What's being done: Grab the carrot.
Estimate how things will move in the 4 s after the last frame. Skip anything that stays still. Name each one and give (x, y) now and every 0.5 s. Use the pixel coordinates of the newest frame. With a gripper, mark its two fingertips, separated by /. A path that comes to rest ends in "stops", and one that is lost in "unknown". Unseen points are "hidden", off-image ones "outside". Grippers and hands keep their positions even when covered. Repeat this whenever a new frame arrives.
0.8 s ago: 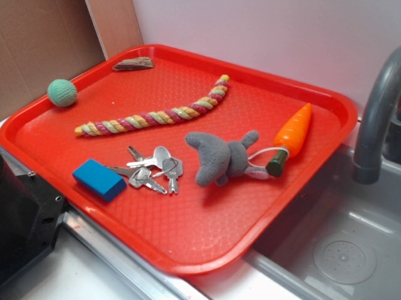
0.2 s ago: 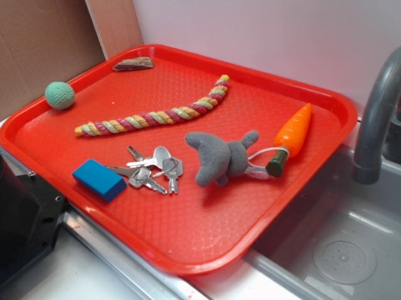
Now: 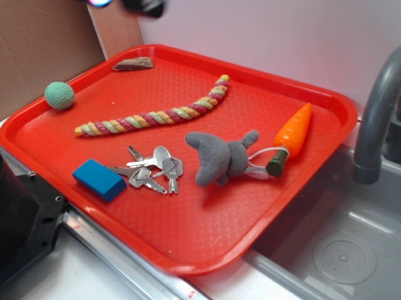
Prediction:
orange toy carrot: (291, 138) (291, 138) (291, 138) (291, 138) (269, 126) (249, 126) (229, 126) (188, 19) hidden
gray plush bunny: (222, 158) (222, 158) (222, 158) (222, 158) (222, 157) (188, 174) (154, 190) (174, 188) (174, 188)
robot's right gripper: (107, 5)/(147, 12) outside/(181, 0) (244, 54)/(294, 66) (267, 110)/(318, 129) (241, 125)/(288, 138) (244, 132)/(287, 144) (216, 132)/(249, 142) (193, 10)/(228, 17) outside

